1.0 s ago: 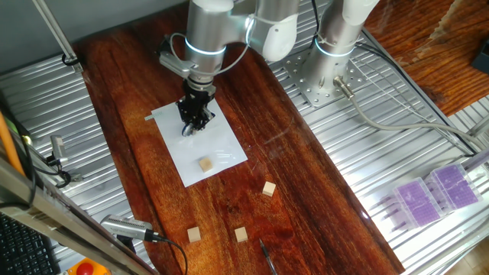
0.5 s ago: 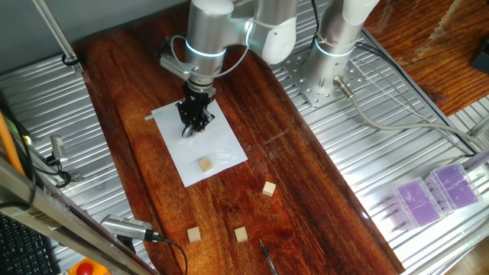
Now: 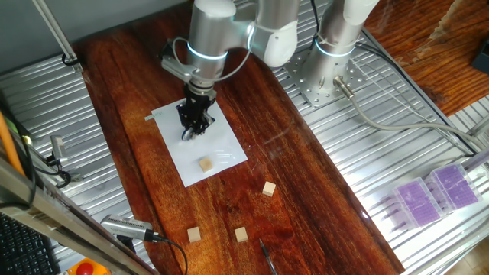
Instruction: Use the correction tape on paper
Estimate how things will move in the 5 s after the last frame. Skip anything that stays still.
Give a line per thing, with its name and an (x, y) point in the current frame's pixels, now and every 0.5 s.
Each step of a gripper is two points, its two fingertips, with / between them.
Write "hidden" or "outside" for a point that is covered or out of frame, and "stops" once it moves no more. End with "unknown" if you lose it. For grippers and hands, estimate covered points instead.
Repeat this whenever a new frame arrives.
black and clear correction tape dispenser: (189, 134) (183, 137) (179, 140) (182, 139) (184, 136) (185, 135) (183, 138) (180, 141) (178, 141) (179, 139) (184, 126)
gripper: (192, 139)/(189, 137) (188, 141)/(184, 139) (183, 145)/(180, 142) (186, 143)/(183, 141) (188, 140)/(185, 138) (190, 138)/(187, 136) (190, 140)/(186, 138) (185, 144)/(182, 142) (183, 145)/(180, 143) (184, 140)/(181, 138) (188, 126)/(184, 124)

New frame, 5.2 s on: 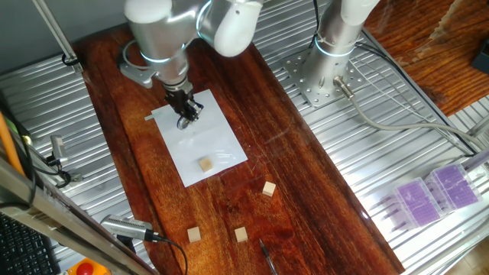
black and clear correction tape dispenser: (186, 121) (186, 120) (187, 123) (189, 134) (191, 144) stops
gripper: (191, 122)/(187, 120) (192, 121)/(188, 119) (192, 124)/(189, 122) (193, 137)/(190, 135) (194, 144)/(191, 142) (196, 150)/(193, 148) (197, 151)/(191, 147) (195, 137)/(185, 131) (189, 123)/(181, 119) (185, 122)/(185, 122) (173, 120)/(173, 120)

